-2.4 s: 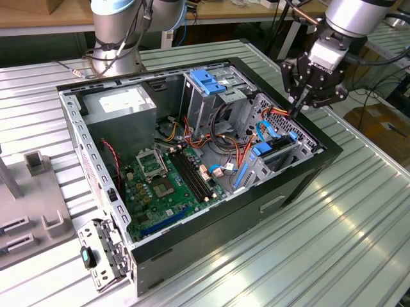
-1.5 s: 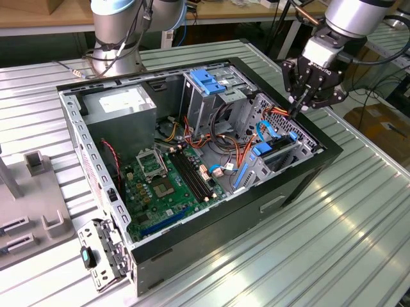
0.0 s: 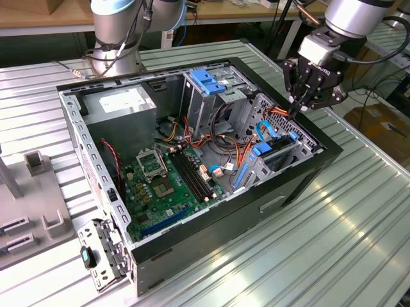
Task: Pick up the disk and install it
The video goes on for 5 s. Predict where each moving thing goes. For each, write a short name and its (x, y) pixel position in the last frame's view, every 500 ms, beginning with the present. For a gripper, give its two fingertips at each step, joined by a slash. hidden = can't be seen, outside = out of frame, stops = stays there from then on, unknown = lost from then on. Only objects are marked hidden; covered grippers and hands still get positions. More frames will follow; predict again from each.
black SATA power connector with colored wires: (289, 117) (288, 117) (288, 118) (287, 119) (287, 120) (286, 121) (285, 122) (285, 124) (284, 125) stops
gripper: (293, 112)/(296, 114) (293, 112)/(296, 114) (291, 113)/(294, 115) (290, 113)/(293, 115) (291, 114)/(293, 116) (289, 118)/(291, 120) (289, 119)/(291, 121) (289, 120)/(291, 122) (289, 122)/(292, 125) (288, 123)/(291, 125) (286, 121)/(288, 123)

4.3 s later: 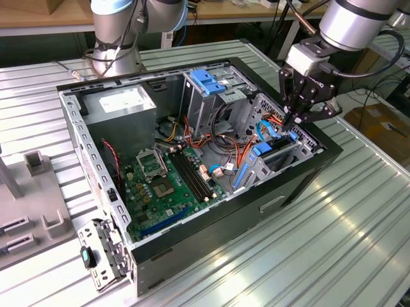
black SATA power connector with colored wires: (284, 126) (283, 126) (283, 128) (283, 129) (283, 131) (283, 132) (283, 133) stops
gripper: (288, 123)/(291, 125) (287, 122)/(289, 124) (287, 123)/(289, 126) (287, 125)/(289, 127) (287, 127)/(289, 129) (286, 128)/(288, 131) (286, 129)/(288, 131) (286, 130)/(288, 132) (285, 131)/(287, 134) stops

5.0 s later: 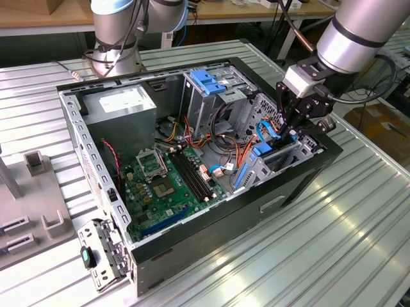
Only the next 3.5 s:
gripper: (284, 133)/(286, 136) (283, 134)/(285, 136) (283, 134)/(285, 137) (280, 130)/(289, 140) (281, 129)/(290, 138) (284, 123)/(293, 133) stops

